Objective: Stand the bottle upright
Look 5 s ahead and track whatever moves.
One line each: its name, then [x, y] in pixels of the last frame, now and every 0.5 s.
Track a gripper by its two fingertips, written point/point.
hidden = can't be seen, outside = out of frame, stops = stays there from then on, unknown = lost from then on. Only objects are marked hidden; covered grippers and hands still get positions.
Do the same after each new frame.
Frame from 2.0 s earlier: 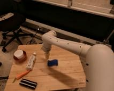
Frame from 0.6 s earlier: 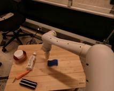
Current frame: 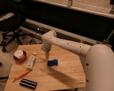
robot's right gripper: [42, 51]/[48, 60] [41, 49]/[48, 58] [41, 49]/[48, 57] [41, 49]/[48, 57] [41, 49]/[48, 57] [40, 47]/[46, 56] [38, 47]/[42, 56] [39, 46]/[43, 56] [40, 46]/[42, 56] [43, 44]/[41, 54] [47, 45]/[40, 52]

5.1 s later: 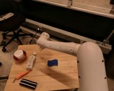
robot's right gripper: [48, 45]/[40, 52] [48, 46]/[38, 49] [45, 47]/[34, 48] [44, 46]/[33, 47] [44, 47]/[33, 48] [43, 49]/[32, 49] [40, 50]/[29, 51] [38, 53]/[27, 54] [38, 55]/[28, 56] [40, 55]/[30, 55] [38, 56]/[28, 56]

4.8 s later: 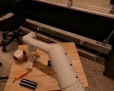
white labeled plastic bottle: [31, 62] [31, 62] [31, 62] [32, 62] [32, 61] [32, 60] [32, 60] [32, 60] [33, 59] [32, 59] [32, 58]
robot's right gripper: [39, 56]/[29, 56] [38, 56]/[28, 56] [39, 56]/[29, 56] [36, 56]/[32, 56] [35, 55]/[33, 55] [35, 54]/[32, 54] [35, 53]/[32, 53] [35, 52]/[32, 52] [36, 52]/[33, 52] [36, 51]/[33, 51] [35, 51]/[32, 50]

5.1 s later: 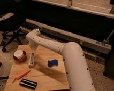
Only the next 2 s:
white labeled plastic bottle: [32, 58] [33, 57] [33, 57] [34, 56] [34, 55]
robot's right gripper: [35, 50]/[32, 50] [35, 49]/[32, 49] [36, 48]/[33, 48] stops

